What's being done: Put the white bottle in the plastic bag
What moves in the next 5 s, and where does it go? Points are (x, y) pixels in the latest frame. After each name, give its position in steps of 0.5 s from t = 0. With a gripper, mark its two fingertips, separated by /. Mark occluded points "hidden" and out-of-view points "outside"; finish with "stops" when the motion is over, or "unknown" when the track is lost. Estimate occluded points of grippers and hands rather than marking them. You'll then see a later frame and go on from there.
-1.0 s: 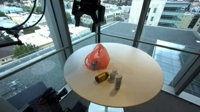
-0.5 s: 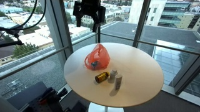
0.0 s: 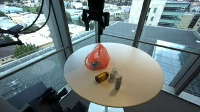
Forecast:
small white pill bottle: (113, 74) (113, 74) (113, 74) (113, 74) (113, 74) (113, 74) (113, 74) (113, 74) (113, 73) (113, 69) (106, 61)
gripper: (100, 35)/(88, 31) (103, 49)/(93, 45) (106, 62)/(98, 56) (108, 67)/(101, 60) (112, 67)/(104, 61) (114, 67)/(106, 61) (116, 69)/(109, 63) (118, 72)/(110, 66) (116, 72)/(112, 69) (115, 67)/(112, 64) (108, 57)/(104, 55)

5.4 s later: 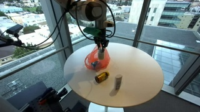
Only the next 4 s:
small white pill bottle: (101, 54) (97, 51) (95, 54) (94, 56) (95, 58) stops
gripper: (103, 52)/(100, 50) (99, 49)/(95, 48) (96, 52)/(93, 50) (96, 54)/(92, 53) (98, 54)/(92, 52) (99, 50)/(90, 48) (99, 50)/(89, 48) (101, 46)/(90, 43) (100, 42)/(89, 40)

